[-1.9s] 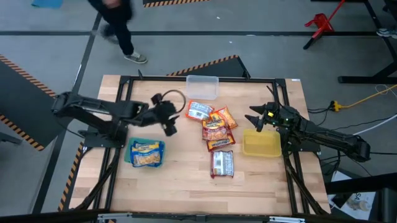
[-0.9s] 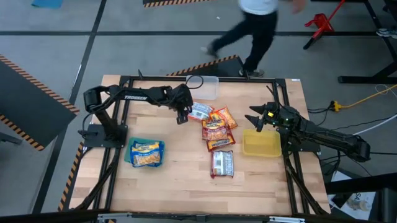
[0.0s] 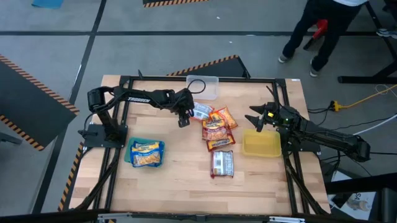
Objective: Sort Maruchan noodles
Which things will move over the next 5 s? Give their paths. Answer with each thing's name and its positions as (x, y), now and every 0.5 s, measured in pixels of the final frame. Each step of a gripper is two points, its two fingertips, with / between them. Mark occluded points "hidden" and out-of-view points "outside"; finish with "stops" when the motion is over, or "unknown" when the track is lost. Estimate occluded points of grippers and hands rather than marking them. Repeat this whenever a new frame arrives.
orange noodle packet with white label: (200, 111) (201, 111) (202, 111) (199, 112) (195, 108) (197, 93) (199, 80) (203, 78) (203, 84) (201, 86) (199, 87)
robot's left gripper: (189, 110)/(190, 117) (189, 110)/(190, 117) (190, 114)/(191, 120) (191, 118)/(191, 118) (189, 118)/(189, 118) (192, 98)/(192, 98) (196, 72)/(196, 72) (201, 69)/(201, 69) (202, 78)/(202, 78) (195, 90)/(195, 90) (197, 92)/(198, 94)

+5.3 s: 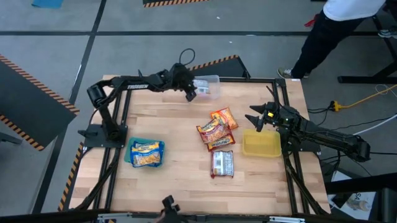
orange Maruchan noodle packet: (225, 120) (225, 120) (225, 120) (225, 120) (225, 120) (225, 120) (211, 127) (207, 129) stops
red Maruchan noodle packet: (212, 131) (212, 131) (212, 131) (212, 131) (212, 131) (212, 131) (205, 139) (203, 141) stops
red Maruchan noodle packet: (220, 139) (220, 139) (220, 139) (220, 139) (220, 139) (220, 139) (214, 146) stops
robot's left gripper: (194, 83)/(197, 88) (191, 81)/(194, 85) (192, 87)/(194, 90) (192, 87)/(194, 90) (189, 76)/(191, 79) (187, 89)/(189, 92) (188, 96)/(190, 100) (186, 102)/(187, 106) (193, 113)/(192, 121) (198, 111)/(195, 119) (203, 111)/(200, 118)
robot's right gripper: (245, 115)/(250, 107) (245, 115)/(250, 107) (245, 115)/(250, 107) (245, 115)/(250, 107) (246, 109)/(254, 102) (239, 112)/(249, 105) (215, 119)/(223, 110) (220, 117)/(225, 104) (235, 121)/(240, 108) (248, 128)/(254, 114) (249, 133)/(255, 119)

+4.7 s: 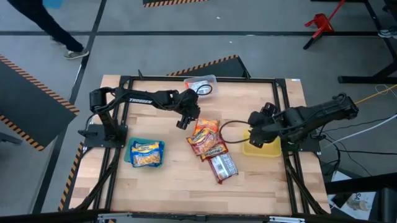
orange Maruchan noodle packet: (206, 129) (206, 129) (206, 129) (207, 129) (206, 126) (206, 123) (205, 114) (203, 95) (201, 84) stops
red Maruchan noodle packet: (202, 141) (202, 141) (202, 141) (202, 141) (201, 142) (199, 143) (198, 143) (195, 143) stops
robot's left gripper: (199, 112)/(196, 120) (203, 112)/(200, 119) (200, 115)/(196, 121) (202, 119)/(198, 125) (201, 123)/(201, 123) (201, 113)/(201, 114) (201, 106)/(201, 106) (197, 88)/(197, 88) (194, 75)/(194, 75) (193, 78)/(193, 78) (190, 82)/(192, 84)

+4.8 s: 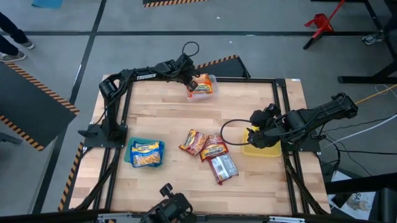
robot's left gripper: (190, 78)/(191, 79) (181, 82)/(184, 86) (195, 65)/(198, 69) (201, 80)/(204, 84) (201, 80)/(204, 83) (201, 93)/(202, 97) (192, 132)/(192, 137) (180, 146)/(180, 152) (183, 142)/(183, 153) (186, 143)/(187, 154) (186, 143)/(187, 147)
robot's right gripper: (247, 128)/(256, 115) (247, 128)/(256, 115) (247, 127)/(255, 114) (247, 127)/(255, 114) (247, 127)/(256, 115) (254, 121)/(265, 110) (262, 112)/(273, 102) (261, 117)/(272, 106) stops

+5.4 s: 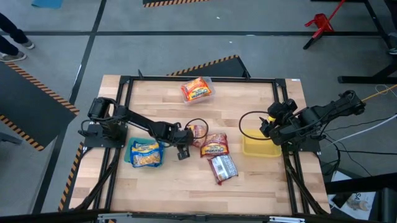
red Maruchan noodle packet: (195, 136) (208, 129) (226, 120) (244, 125) (255, 132) (259, 137) (258, 139) (258, 141) (256, 142) stops
robot's left gripper: (187, 143)/(187, 143) (200, 137)/(200, 137) (215, 125)/(215, 125) (230, 127)/(230, 127) (244, 129)/(244, 129) (246, 129)/(246, 129) (252, 125)/(252, 125) (252, 130)/(252, 130) (250, 133)/(249, 133) (249, 128)/(248, 131) (229, 124)/(228, 129)
robot's right gripper: (260, 117)/(270, 107) (260, 115)/(270, 105) (259, 112)/(271, 102) (263, 105)/(275, 95) stops

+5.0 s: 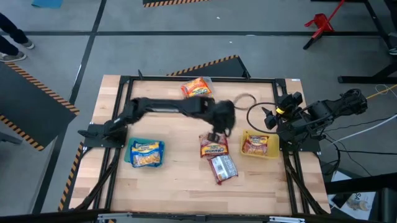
red Maruchan noodle packet: (214, 145) (214, 145) (214, 145) (214, 145) (215, 145) (216, 142) (218, 142) (220, 136) (227, 126) (236, 120) (241, 122)
robot's left gripper: (229, 124)/(228, 129) (201, 139)/(201, 143) (201, 148)/(202, 154) (200, 149)/(203, 156) (202, 150)/(206, 157) (203, 146)/(206, 151) (207, 148)/(207, 148) (211, 141)/(211, 141) (222, 130)/(222, 130) (231, 124)/(231, 124) (236, 126)/(236, 126)
robot's right gripper: (262, 107)/(274, 97) (261, 109)/(273, 99) (260, 111)/(271, 101) (260, 111)/(271, 101) (260, 111)/(271, 101) (260, 111)/(271, 101) (260, 111)/(271, 101) (260, 110)/(271, 100) (260, 109)/(271, 99) (262, 103)/(274, 94) (268, 96)/(281, 88)

